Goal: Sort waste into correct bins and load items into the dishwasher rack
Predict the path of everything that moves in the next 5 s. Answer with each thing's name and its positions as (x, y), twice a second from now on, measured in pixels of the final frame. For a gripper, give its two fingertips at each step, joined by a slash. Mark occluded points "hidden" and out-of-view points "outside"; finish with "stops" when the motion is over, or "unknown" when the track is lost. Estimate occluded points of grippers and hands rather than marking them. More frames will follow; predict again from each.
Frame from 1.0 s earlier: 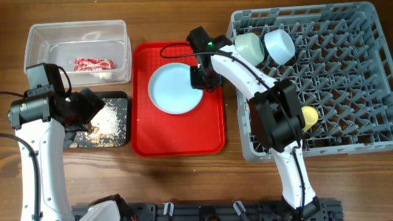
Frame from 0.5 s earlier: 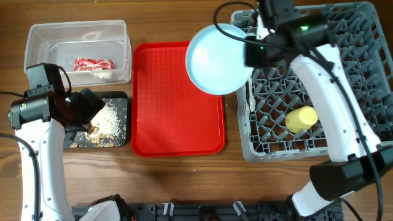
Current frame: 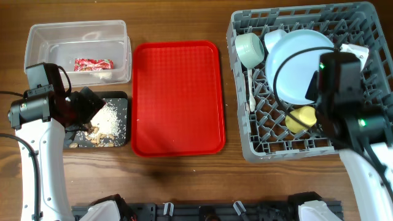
light blue plate: (301, 67) (278, 82) stops
robot's left gripper: (76, 130)/(99, 104) (76, 130)/(99, 104) (110, 108)/(140, 95) (118, 128)/(150, 123) (104, 132)/(138, 125) (103, 133)/(137, 125) (103, 133)/(137, 125) (103, 133)/(137, 125) (98, 146)/(127, 135) (106, 117)/(138, 117) (107, 117)/(137, 117)
robot's right gripper: (334, 77)/(334, 77) (311, 87)/(311, 87) (259, 85)/(292, 91) (259, 115)/(291, 112) (259, 116)/(291, 115) (297, 100)/(332, 103) (276, 116)/(308, 112) stops

